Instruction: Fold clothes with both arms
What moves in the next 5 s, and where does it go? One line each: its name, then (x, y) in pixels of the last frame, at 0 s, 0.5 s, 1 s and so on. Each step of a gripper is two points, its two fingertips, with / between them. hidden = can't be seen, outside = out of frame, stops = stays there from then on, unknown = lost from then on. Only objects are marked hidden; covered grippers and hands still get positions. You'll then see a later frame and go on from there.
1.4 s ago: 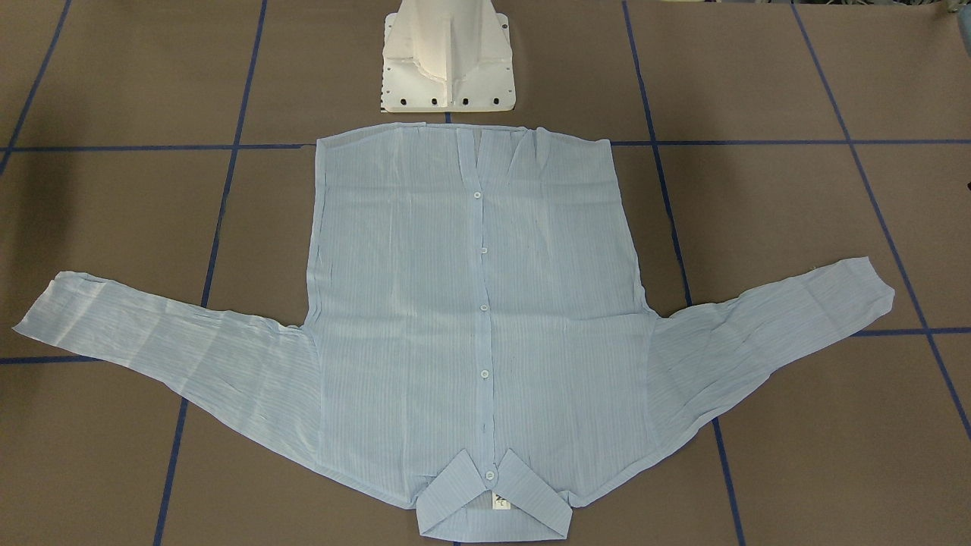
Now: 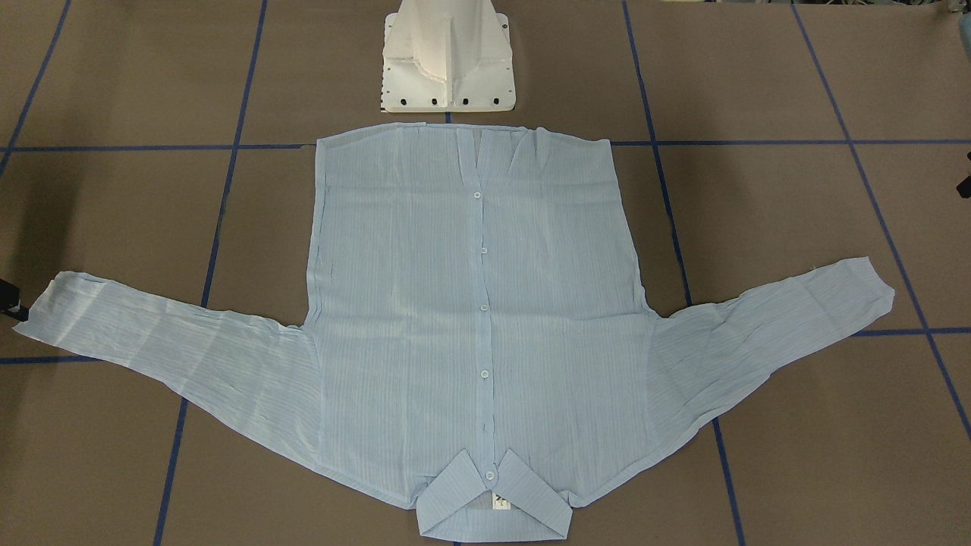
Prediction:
light blue button-up shirt: (469, 325) (469, 325) (469, 325) (470, 325) (478, 325) (489, 326) (496, 326) (500, 326) stops
robot's left gripper: outside/(963, 195) outside/(963, 194) outside/(963, 194) outside/(963, 193) outside/(963, 194) outside/(965, 195) outside/(965, 193) outside/(965, 192) outside/(965, 192) outside/(964, 194) outside/(969, 228)
robot's right gripper: (27, 316)/outside (42, 317)/outside (37, 321)/(14, 329) (32, 322)/(32, 322) (115, 296)/(115, 296) (318, 288)/(318, 288) (480, 326)/(480, 326) (551, 336)/(551, 336) (561, 340)/(561, 340) (568, 344)/(564, 344) (599, 345)/(547, 337)

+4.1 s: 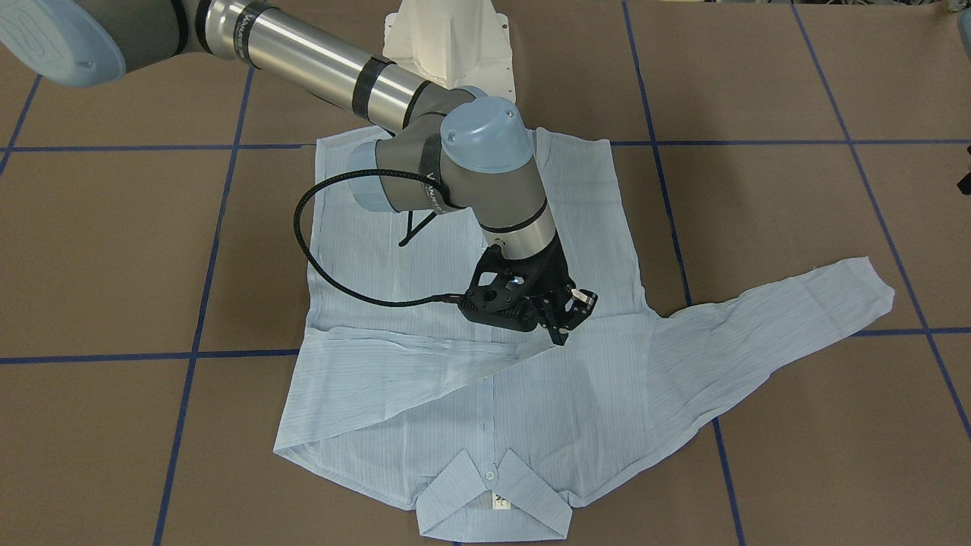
robot's left gripper: outside/(965, 192) outside/(964, 195) outside outside/(960, 283) (949, 290)/(906, 285) (921, 289)/(884, 285) (909, 289)/(875, 286) (905, 290)/(873, 286) (902, 291)/(871, 288) (902, 291)/(872, 289) (891, 292)/(874, 291)
robot's right gripper: (562, 341)/(562, 341) (573, 345)/(562, 343) (598, 346)/(542, 337) (553, 349)/(497, 340) (531, 345)/(477, 337) (518, 346)/(464, 338) stops

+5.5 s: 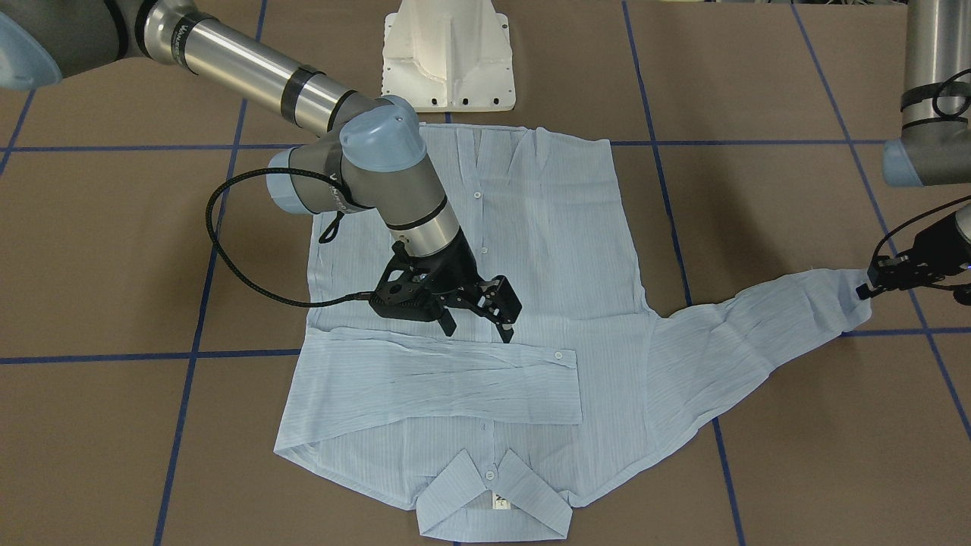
light blue button-up shirt: (504, 326) (495, 326) (487, 326) (484, 326) stops
robot's left gripper: (859, 295)/(859, 295) (730, 316)/(729, 316) (556, 335)/(555, 335) (448, 349)/(447, 349) (408, 347)/(400, 349) (432, 314)/(381, 321) (491, 282)/(447, 286) (514, 278)/(471, 280) (525, 280)/(483, 283) stops
robot's right gripper: (507, 339)/(454, 333) (415, 331)/(365, 328) (307, 329)/(256, 328) (278, 328)/(227, 327) (252, 320)/(203, 320) (268, 286)/(222, 287) (312, 214)/(274, 209) (342, 157)/(305, 147) (349, 140)/(317, 130) (342, 144)/(313, 135) (334, 147)/(315, 141)

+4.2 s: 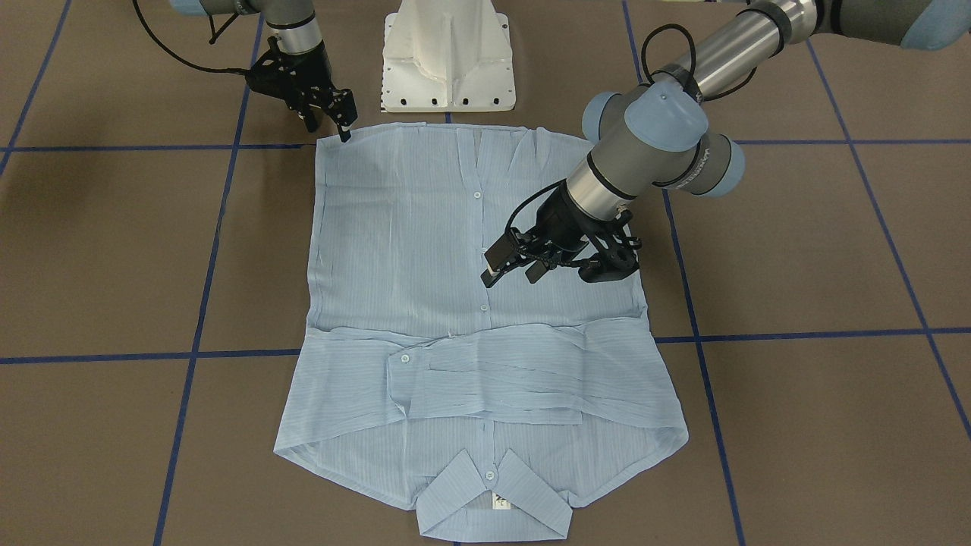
robot's left gripper: (527, 281)/(486, 284) (529, 281)/(488, 285) (529, 281)/(489, 285) (545, 264)/(507, 267) (576, 202)/(539, 206) (606, 157)/(570, 165) (609, 143)/(575, 155) (616, 143)/(586, 155) (607, 145)/(590, 153) (601, 146)/(596, 148) (598, 129)/(598, 129)
robot's right gripper: (346, 141)/(315, 132) (339, 145)/(312, 137) (328, 146)/(322, 144) (325, 146)/(325, 145) (325, 144)/(324, 144) (325, 144)/(324, 144) (326, 144)/(325, 143) (326, 143)/(326, 143) (326, 143)/(326, 143) (328, 143)/(328, 143) (324, 134)/(324, 134)

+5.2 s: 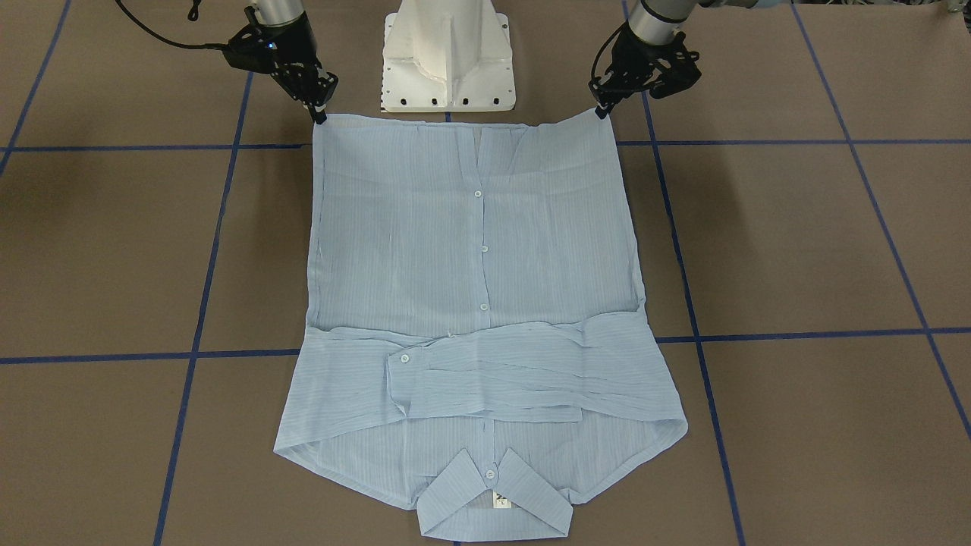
light blue button-up shirt: (479, 323) (477, 318) (476, 312) (474, 307) (476, 329) (479, 353) (481, 369) stops
robot's left gripper: (600, 116)/(600, 116) (597, 86)/(597, 86) (580, 88)/(580, 88) (584, 149)/(584, 149) (638, 241)/(638, 241) (671, 332)/(671, 332) (684, 397)/(684, 397) (682, 415)/(682, 415) (679, 419)/(679, 419) (681, 419)/(676, 421) (687, 418)/(672, 424)
robot's right gripper: (322, 123)/(322, 123) (301, 104)/(301, 104) (300, 104)/(300, 103) (317, 141)/(317, 141) (306, 219)/(306, 219) (298, 314)/(298, 314) (307, 397)/(307, 397) (293, 417)/(293, 417) (273, 424)/(273, 424) (282, 423)/(278, 421) (310, 412)/(271, 396)

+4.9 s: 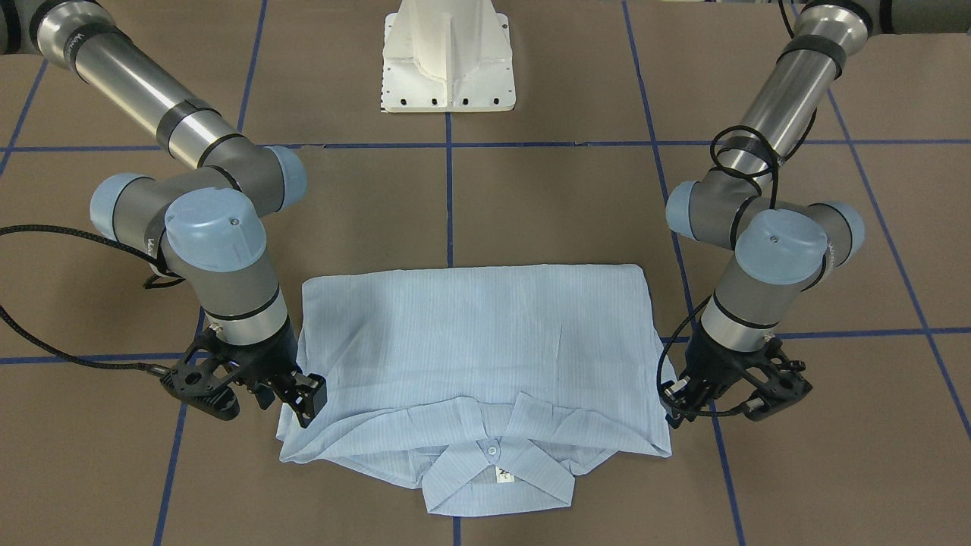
light blue button-up shirt: (479, 375) (479, 375) (479, 375) (479, 375) (479, 374) (472, 363) (463, 347) (430, 286) (397, 225) (383, 199) (384, 201)
robot's left gripper: (686, 418)/(672, 424) (693, 416)/(679, 422) (698, 413)/(684, 419) (697, 412)/(683, 418) (697, 412)/(683, 418) (699, 408)/(685, 414) (698, 407)/(683, 413) (686, 396)/(671, 401) (656, 334)/(641, 337) (610, 274)/(593, 277) (584, 239)/(561, 247)
robot's right gripper: (305, 421)/(271, 405) (314, 330)/(267, 313) (320, 313)/(278, 298) (313, 315)/(291, 306) (309, 301)/(309, 301) (302, 287)/(302, 287) (293, 217)/(293, 217) (287, 135)/(287, 135) (307, 43)/(306, 43) (314, 25)/(303, 20) (326, 111)/(296, 95)

